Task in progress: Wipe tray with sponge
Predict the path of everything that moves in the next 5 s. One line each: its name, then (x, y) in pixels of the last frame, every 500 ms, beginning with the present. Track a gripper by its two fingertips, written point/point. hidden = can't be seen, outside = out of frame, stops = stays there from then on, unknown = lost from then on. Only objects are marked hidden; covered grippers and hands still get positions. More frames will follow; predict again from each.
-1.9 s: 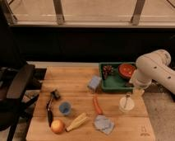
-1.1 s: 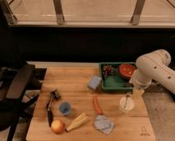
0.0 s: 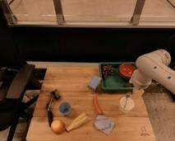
robot's right gripper: (134, 99)/(130, 83) (134, 97)/(128, 81) (125, 94)/(112, 80) (109, 88)/(93, 80) (100, 89)/(84, 82) (102, 89)/(87, 82) (102, 89)/(89, 81) (101, 88)/(89, 80) (101, 86)/(88, 79) (99, 87)/(89, 82) (97, 85)/(93, 83)

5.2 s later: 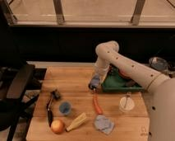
blue sponge: (95, 80) (109, 79) (111, 79) (113, 79) (115, 79) (114, 81) (111, 82) (112, 83) (115, 83) (112, 81) (112, 83)
robot's right gripper: (98, 83)/(94, 80) (111, 81)/(108, 78) (114, 81)/(111, 78) (118, 82)/(115, 79) (118, 82)/(116, 78) (116, 83)/(114, 80) (113, 84)/(111, 81) (113, 87)/(111, 84) (117, 86)/(115, 83) (114, 83)/(112, 80) (113, 85)/(111, 82)

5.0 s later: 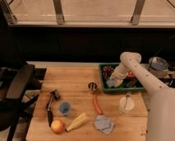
blue sponge: (112, 83) (118, 84) (118, 84) (118, 84) (117, 84) (113, 84) (109, 83) (112, 83) (114, 81) (111, 82) (114, 83)
robot's right gripper: (113, 85)/(111, 82) (120, 87)/(118, 83) (117, 83)/(115, 80) (116, 88)/(114, 85) (121, 85)/(119, 82) (114, 83)/(112, 80) (110, 84)/(108, 81) (117, 85)/(115, 82) (119, 83)/(117, 80) (111, 84)/(109, 81) (117, 87)/(115, 84)

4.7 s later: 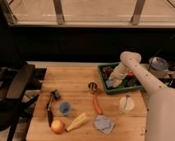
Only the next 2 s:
blue sponge: (110, 83) (117, 84) (113, 81) (115, 82) (117, 83)
robot's right gripper: (112, 86)/(110, 82) (119, 87)/(117, 83) (115, 84)/(113, 80) (115, 88)/(113, 84) (119, 85)/(117, 82)

